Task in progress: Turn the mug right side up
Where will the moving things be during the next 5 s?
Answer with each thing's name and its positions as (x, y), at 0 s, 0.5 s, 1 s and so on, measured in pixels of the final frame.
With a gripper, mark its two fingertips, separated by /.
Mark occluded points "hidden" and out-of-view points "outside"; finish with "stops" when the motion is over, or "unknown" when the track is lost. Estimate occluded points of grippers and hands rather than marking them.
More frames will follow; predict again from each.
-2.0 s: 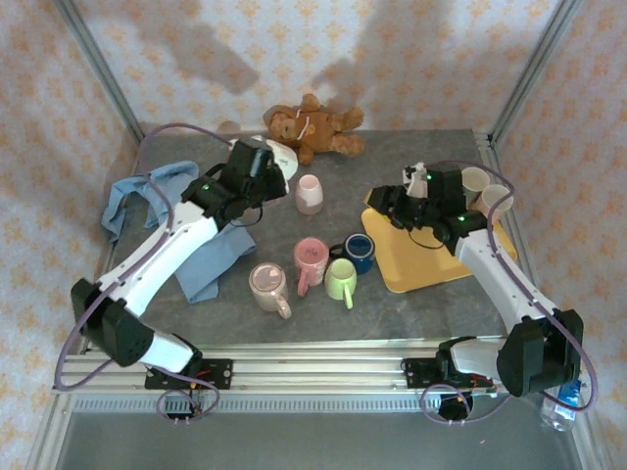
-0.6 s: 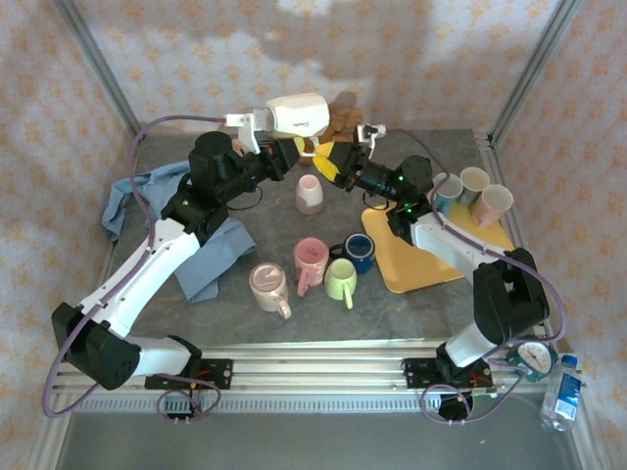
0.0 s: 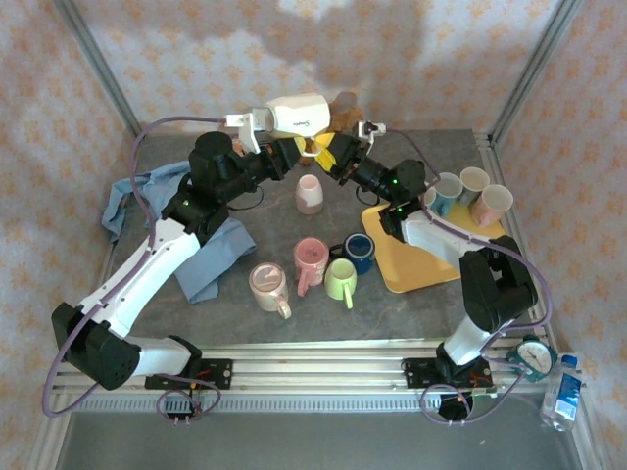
white mug with black lettering: (299, 117) (297, 116) (296, 118) (297, 119) (297, 120) (298, 118) (300, 113) (303, 108) (306, 103) (308, 95) (305, 72)
robot's left gripper: (298, 140)/(301, 140) (299, 136)/(301, 136) (295, 140)/(307, 139) (297, 142)/(302, 141) (295, 145)/(302, 143) (301, 140)/(301, 140) (305, 130)/(305, 130) (308, 123)/(308, 123) (310, 119)/(310, 119) (316, 112)/(316, 112) (312, 92)/(312, 92)
robot's right gripper: (317, 139)/(313, 145) (317, 138)/(316, 139) (317, 140)/(317, 141) (318, 141)/(318, 142) (318, 142)/(318, 143) (319, 142)/(319, 143) (323, 135)/(321, 140) (325, 131)/(321, 139) (327, 127)/(320, 137) (332, 119)/(321, 132) (340, 105)/(323, 120)

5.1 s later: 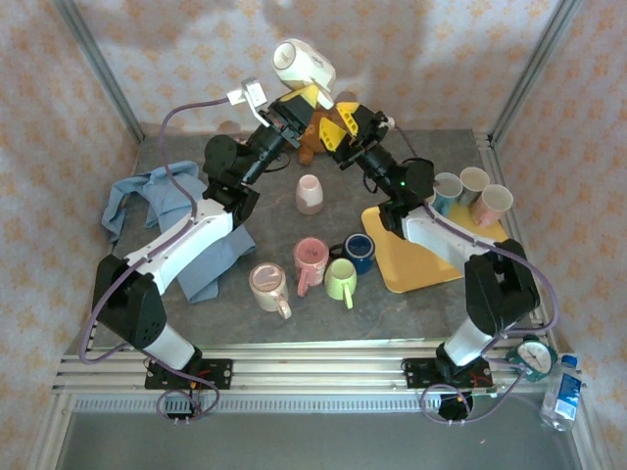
white mug with black lettering: (305, 67) (308, 67) (312, 71) (318, 86) (333, 118) (349, 151) (368, 176) (381, 196) (386, 203) stops
robot's left gripper: (311, 86)/(311, 86) (312, 84)/(312, 84) (320, 89)/(320, 89) (314, 97)/(314, 97) (305, 113)/(316, 119) (286, 127)/(299, 132) (285, 155)/(301, 161) (280, 170)/(298, 177) (279, 174)/(297, 181) stops
robot's right gripper: (338, 106)/(323, 119) (341, 97)/(325, 109) (335, 96)/(322, 105) (327, 99)/(327, 99) (327, 108)/(326, 108) (342, 140)/(343, 140) (354, 184)/(355, 184) (360, 218)/(361, 217) (365, 209)/(366, 209) stops

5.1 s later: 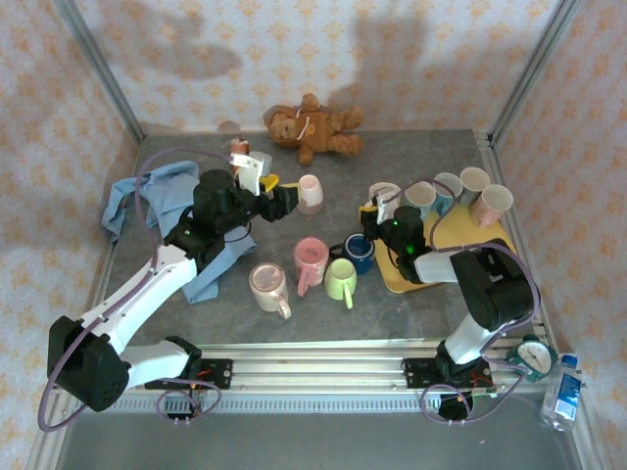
robot's left gripper: (278, 177)/(298, 185) (273, 177)/(294, 186) (273, 179)/(294, 188) (272, 180)/(293, 189) (270, 180)/(291, 189) (269, 180)/(291, 189) (269, 181)/(291, 190) (259, 183)/(283, 186) (281, 190)/(303, 191) (270, 202)/(295, 201) (254, 255)/(274, 248)
robot's right gripper: (364, 208)/(364, 207) (362, 205)/(370, 203) (368, 213)/(376, 211) (371, 213)/(380, 213) (372, 215)/(381, 215) (372, 219)/(383, 219) (372, 225)/(384, 226) (388, 210)/(401, 213) (403, 190)/(417, 196) (400, 200)/(414, 206) (401, 211)/(415, 216)

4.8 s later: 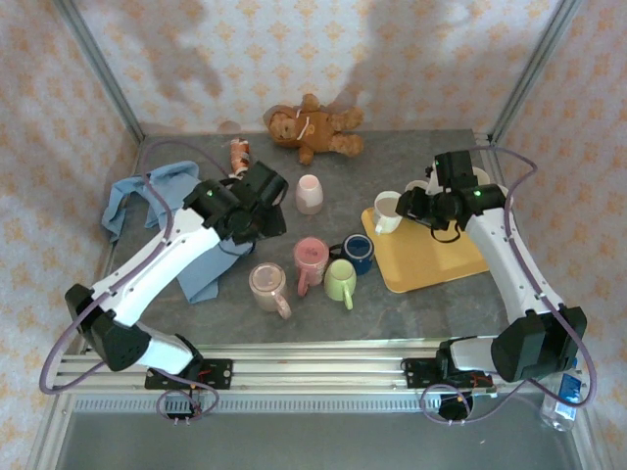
shiny pearly pale pink mug: (269, 288) (269, 288) (269, 288) (268, 278) (267, 267) (267, 263) (266, 242) (266, 191) (268, 130) (264, 110) (269, 104)
robot's left gripper: (251, 231)/(275, 225) (254, 290)/(273, 280) (272, 297)/(286, 289) (265, 292)/(278, 285) (263, 283)/(274, 279) (263, 280)/(270, 278) (261, 263)/(267, 262) (259, 210)/(265, 209) (264, 159)/(269, 159) (262, 139)/(266, 139) (269, 134)/(272, 133)
robot's right gripper: (401, 209)/(415, 215) (396, 217)/(410, 222) (394, 219)/(407, 225) (394, 218)/(407, 224) (393, 217)/(406, 224) (391, 215)/(403, 222) (389, 213)/(401, 220) (365, 199)/(372, 208) (344, 170)/(348, 177) (333, 160)/(334, 165) (319, 150)/(317, 156)

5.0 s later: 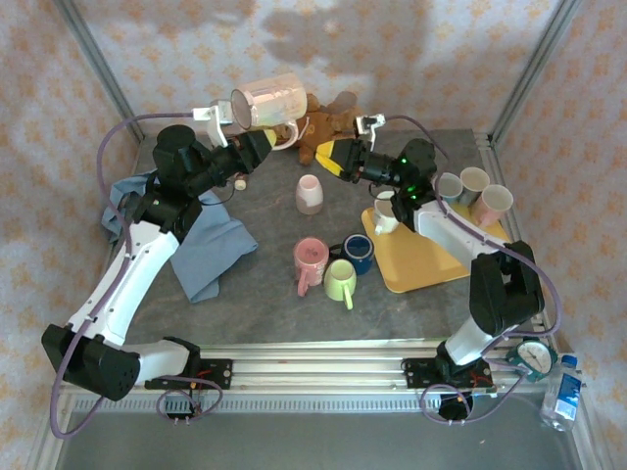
shiny pearly pale pink mug: (269, 104) (274, 105) (276, 108) (275, 113) (281, 121) (334, 151) (390, 183) (428, 204) (444, 209) (459, 213) (463, 215)
robot's left gripper: (269, 133)/(272, 133) (274, 134)/(277, 133) (276, 137)/(278, 136) (275, 141)/(277, 139) (264, 153)/(279, 149) (259, 168)/(277, 170) (274, 184)/(292, 193) (287, 195)/(304, 205) (293, 199)/(309, 210) (293, 200)/(308, 211) (295, 207)/(309, 218)
robot's right gripper: (318, 150)/(317, 156) (309, 140)/(307, 145) (295, 137)/(294, 142) (290, 136)/(290, 137) (297, 144)/(297, 145) (338, 161)/(340, 161) (394, 197)/(397, 197) (444, 228)/(447, 229) (471, 248)/(473, 249) (459, 241)/(461, 242) (458, 238)/(460, 239)

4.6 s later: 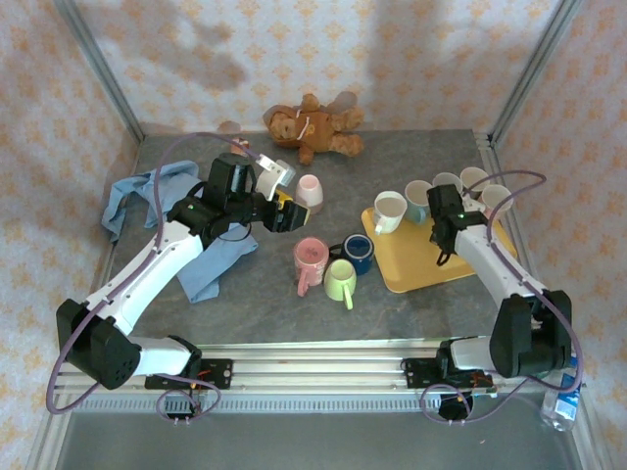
robot's left gripper: (292, 200)/(308, 212) (296, 210)/(310, 221) (298, 213)/(310, 224) (282, 205)/(300, 212) (287, 220)/(307, 223) (277, 269)/(296, 275) (290, 279)/(306, 284) (296, 272)/(310, 277) (300, 271)/(312, 276) (303, 271)/(313, 275) (305, 272)/(310, 274)
robot's right gripper: (457, 239)/(460, 240) (458, 237)/(460, 238) (455, 232)/(463, 236) (452, 224)/(466, 232) (428, 218)/(443, 225) (398, 237)/(411, 243) (393, 247)/(405, 253) stops

